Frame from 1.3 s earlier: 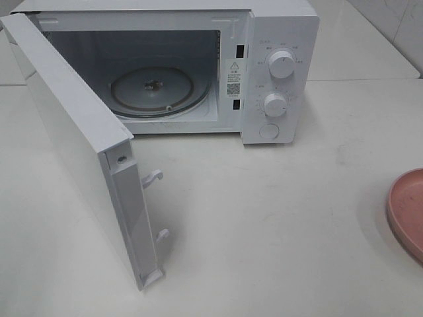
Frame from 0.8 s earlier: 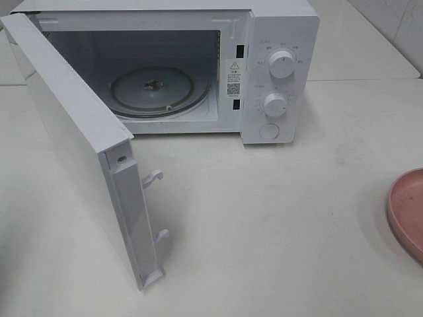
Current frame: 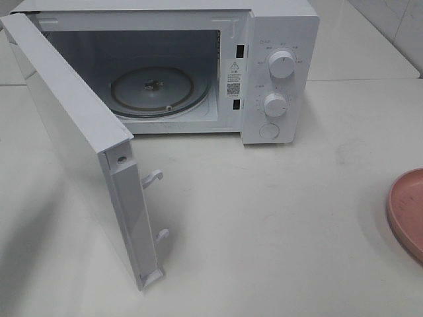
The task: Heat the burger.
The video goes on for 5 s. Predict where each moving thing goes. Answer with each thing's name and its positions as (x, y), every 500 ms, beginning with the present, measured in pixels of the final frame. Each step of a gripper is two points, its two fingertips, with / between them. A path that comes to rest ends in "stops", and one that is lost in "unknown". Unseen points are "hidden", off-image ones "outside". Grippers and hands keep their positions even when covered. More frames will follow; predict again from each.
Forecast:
white microwave door: (86, 144) (110, 126) (123, 111) (128, 98) (133, 86) (135, 81) stops
black robot gripper: outside (112, 156)/(114, 144) (137, 144)/(139, 133) (179, 125)/(181, 114) (221, 105)/(223, 96) (222, 112)/(225, 103) (194, 169)/(198, 158) (116, 232)/(122, 221) (26, 258)/(33, 246) outside outside

